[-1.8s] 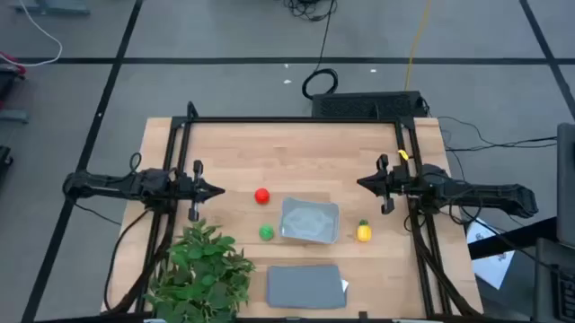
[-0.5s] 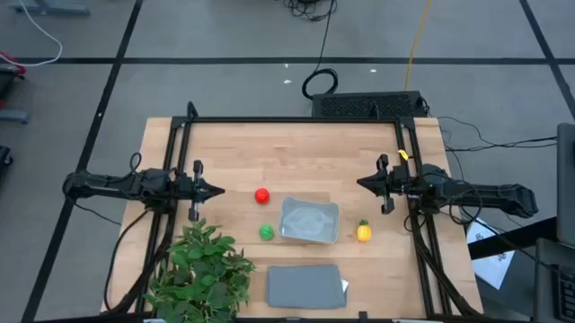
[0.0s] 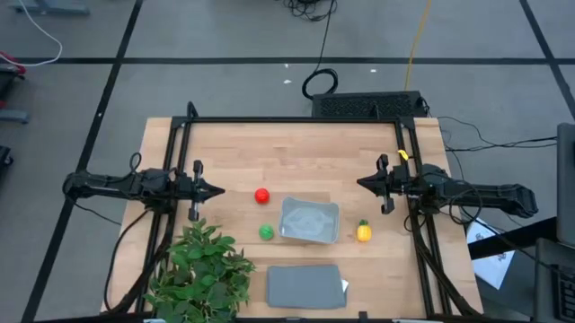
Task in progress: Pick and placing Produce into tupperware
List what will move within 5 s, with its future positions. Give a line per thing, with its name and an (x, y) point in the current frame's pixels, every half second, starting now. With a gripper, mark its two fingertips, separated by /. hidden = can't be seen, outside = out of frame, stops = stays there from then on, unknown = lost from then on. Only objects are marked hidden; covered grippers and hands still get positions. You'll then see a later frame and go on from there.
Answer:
robot's left gripper: (225, 191)/(225, 191) (225, 191)/(225, 191) (225, 191)/(225, 191) (223, 187)/(222, 188) (222, 179)/(222, 179) (224, 177)/(224, 177) (229, 170)/(229, 170) (247, 166)/(247, 166) (266, 164)/(266, 164) (265, 171)/(265, 171) (261, 180)/(261, 180)

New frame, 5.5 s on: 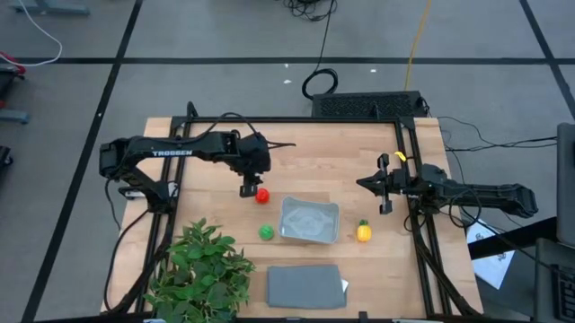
red toy tomato: (261, 196) (261, 196) (261, 196) (261, 196) (261, 196) (262, 196) (262, 195) (261, 193) (261, 190) (273, 182) (289, 181)
robot's left gripper: (263, 174)/(263, 182) (262, 179)/(262, 197) (266, 185)/(264, 204) (267, 187)/(265, 205) (266, 188)/(264, 206) (265, 189)/(263, 207) (267, 189)/(266, 205) (266, 189)/(264, 202) (264, 184)/(263, 196) (278, 174)/(275, 187) (298, 170)/(295, 185)

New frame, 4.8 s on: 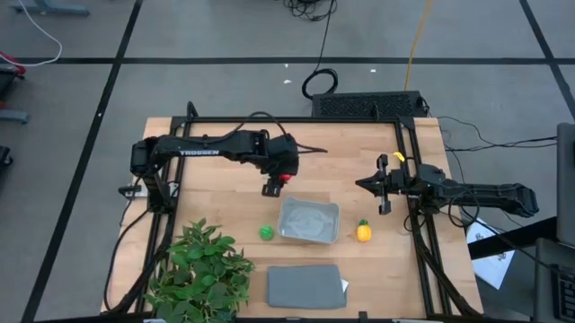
red toy tomato: (285, 175) (296, 190) (304, 203) (308, 212) (310, 210) (310, 212) (304, 214) stops
robot's left gripper: (290, 168)/(287, 182) (307, 178)/(304, 192) (310, 202)/(303, 215) (317, 209)/(307, 221) (322, 204)/(314, 218) (315, 209)/(308, 222) (311, 210)/(303, 222) stops

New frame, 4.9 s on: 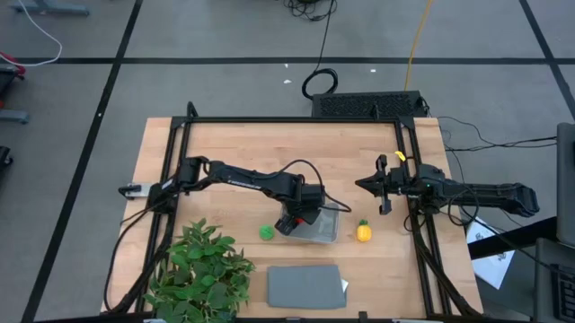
robot's left gripper: (307, 212)/(299, 223) (308, 211)/(299, 224) (308, 211)/(299, 224) (307, 210)/(299, 224) (307, 209)/(299, 223) (306, 206)/(300, 221) (309, 204)/(301, 223) (309, 194)/(301, 212) (295, 188)/(295, 189) (294, 165)/(294, 165) (282, 150)/(282, 150)

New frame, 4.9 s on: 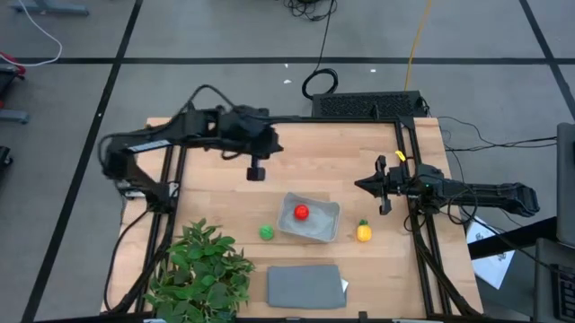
robot's left gripper: (282, 149)/(282, 149) (290, 170)/(290, 170) (277, 170)/(277, 170) (263, 173)/(263, 173) (249, 162)/(249, 162) (232, 165)/(232, 165) (237, 173)/(237, 173) (228, 178)/(228, 178) (230, 183)/(230, 184) stops

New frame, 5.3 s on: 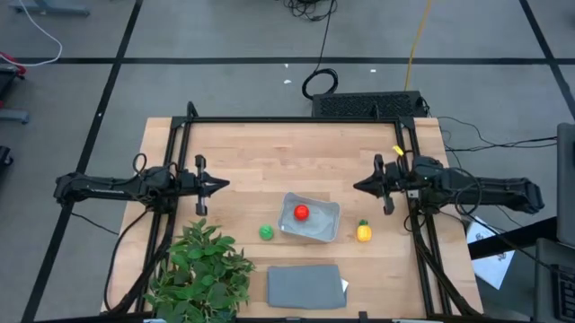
robot's right gripper: (354, 186)/(354, 186) (355, 189)/(355, 189) (359, 209)/(359, 209) (358, 215)/(357, 212) (359, 220)/(354, 209) (362, 219)/(356, 200) (367, 230)/(359, 211) (358, 232)/(361, 217) (357, 229)/(370, 225) (361, 227)/(376, 226) (357, 229)/(372, 229)

